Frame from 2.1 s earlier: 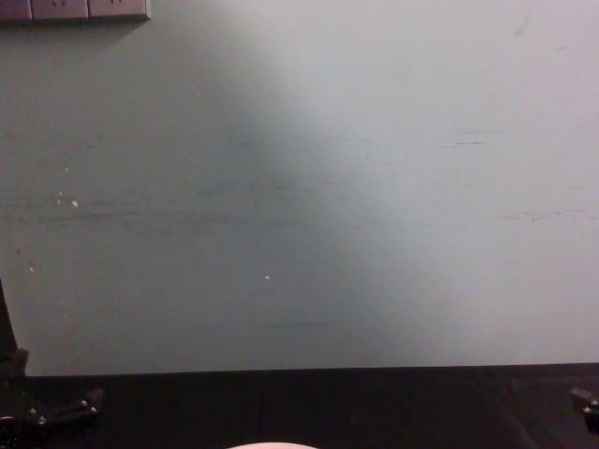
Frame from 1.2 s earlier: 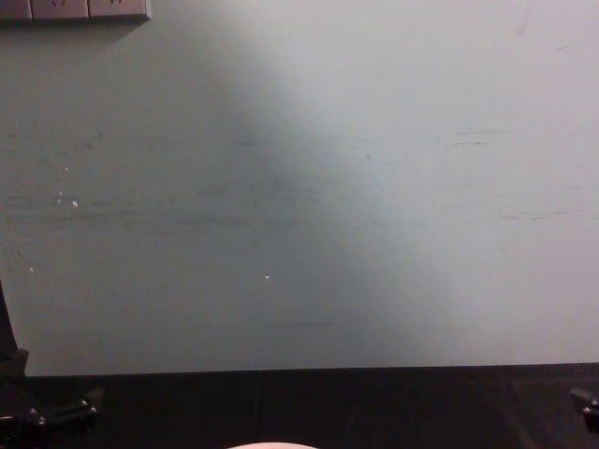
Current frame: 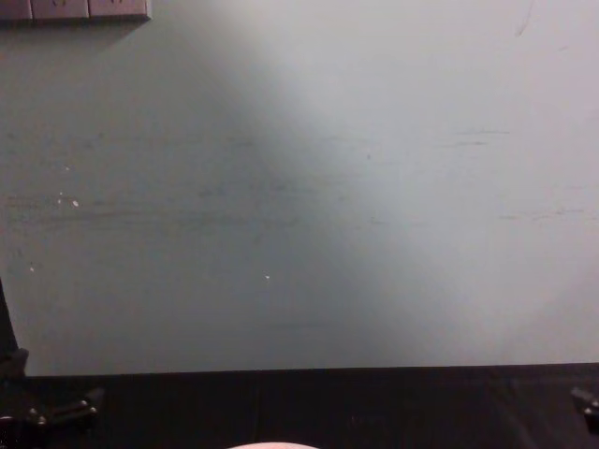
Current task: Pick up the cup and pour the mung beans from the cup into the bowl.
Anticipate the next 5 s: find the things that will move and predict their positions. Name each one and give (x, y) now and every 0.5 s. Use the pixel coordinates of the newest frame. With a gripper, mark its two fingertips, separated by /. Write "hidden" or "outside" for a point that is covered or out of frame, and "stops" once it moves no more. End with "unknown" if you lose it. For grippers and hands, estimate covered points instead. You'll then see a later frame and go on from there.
purple plastic cup: hidden hidden hidden hidden hidden hidden hidden hidden hidden (476, 420) (461, 376)
robot's right gripper: (580, 401)/outside outside outside outside outside outside outside outside outside (434, 416)/(484, 385) (415, 360)/(463, 339)

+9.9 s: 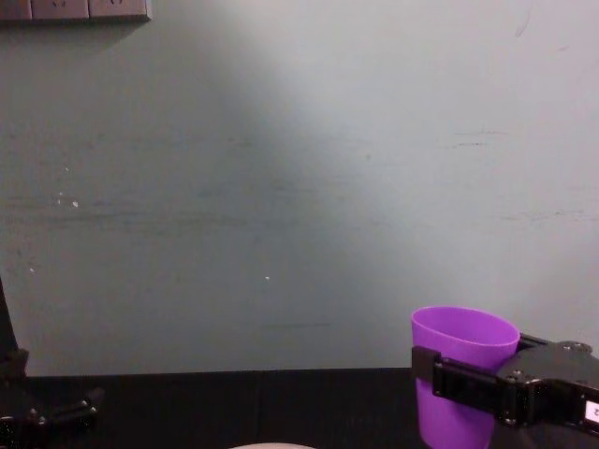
purple plastic cup: (461, 376) (439, 384) (398, 382) (358, 390) (331, 401) (316, 413) hidden (305, 413) (304, 410) stops
robot's right gripper: (417, 362)/(465, 341) (394, 383)/(441, 347) (359, 404)/(399, 344) (331, 427)/(358, 352) (315, 437)/(327, 355) (309, 447)/(310, 362) outside/(300, 376) outside/(292, 380) outside/(282, 380) outside/(276, 383) outside/(279, 382)

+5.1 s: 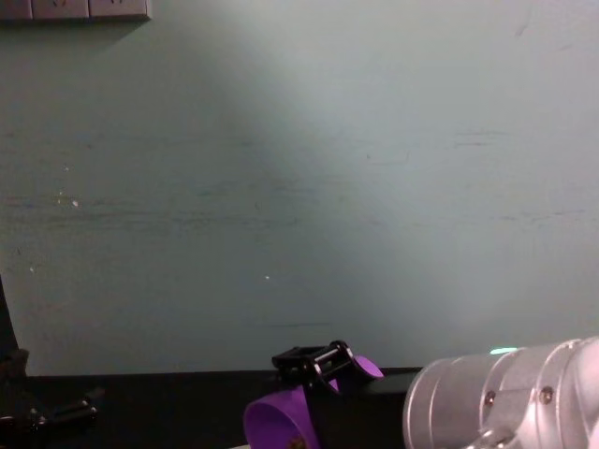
purple plastic cup: (305, 406) (303, 403) (302, 402) (296, 398) (291, 383) (333, 355) (375, 326) (418, 349) (441, 402) (443, 430) (438, 437)
robot's right gripper: outside/(279, 383) outside/(272, 384) outside/(269, 383) outside/(264, 380) (295, 437)/(238, 376) (297, 404)/(271, 321) (344, 354)/(376, 280) (377, 349)/(429, 308) (402, 411)/(454, 384) (399, 443)/(448, 422) outside/(442, 434)

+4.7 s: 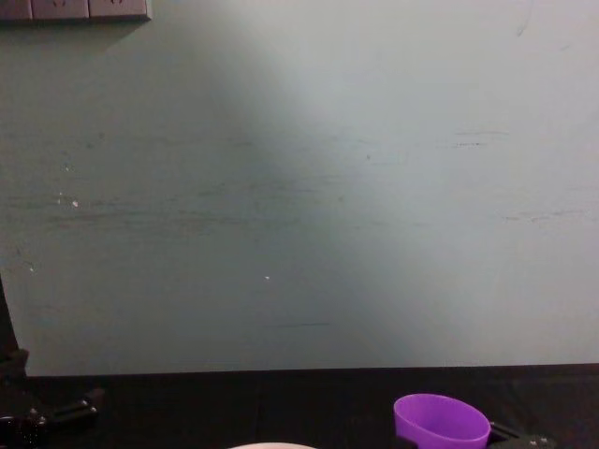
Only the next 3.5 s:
robot's right gripper: outside/(445, 428) outside/(446, 424) (379, 405)/(448, 373) (463, 323)/(538, 302) (515, 384)/(588, 363) (528, 411)/outside stops

